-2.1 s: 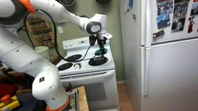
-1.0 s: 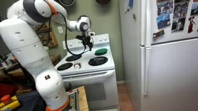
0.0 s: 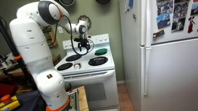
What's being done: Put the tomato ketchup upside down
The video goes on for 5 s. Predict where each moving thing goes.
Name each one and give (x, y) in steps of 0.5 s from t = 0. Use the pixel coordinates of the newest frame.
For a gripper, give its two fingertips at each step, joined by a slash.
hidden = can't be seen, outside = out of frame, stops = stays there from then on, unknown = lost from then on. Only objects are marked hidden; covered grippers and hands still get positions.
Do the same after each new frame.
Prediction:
gripper: (88, 53)/(81, 52) (81, 55)/(74, 55) (82, 58)/(74, 59) (83, 58)/(76, 60) (82, 60)/(75, 61) (81, 62)/(74, 62) (80, 64)/(73, 65) (80, 64)/(73, 65) (81, 63)/(74, 64) (81, 64)/(75, 64) (82, 62)/(77, 63)

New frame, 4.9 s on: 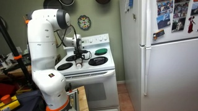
ketchup bottle with white cap: (79, 64) (81, 60) (83, 58) (83, 57) (82, 56) (82, 56) (82, 56) hidden hidden hidden hidden
gripper: (82, 63)/(76, 63) (84, 56)/(79, 58) (85, 54)/(80, 56) (85, 52)/(80, 55) (84, 52)/(79, 54) (84, 51)/(79, 53) (84, 49)/(79, 52) (82, 48)/(77, 50) (83, 50)/(77, 52) (83, 50)/(77, 52) (80, 48)/(73, 49)

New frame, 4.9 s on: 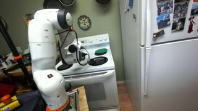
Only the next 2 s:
gripper: (81, 48)/(74, 49) (77, 50)/(70, 50) (77, 50)/(70, 51) (78, 49)/(70, 50) (78, 46)/(70, 47)

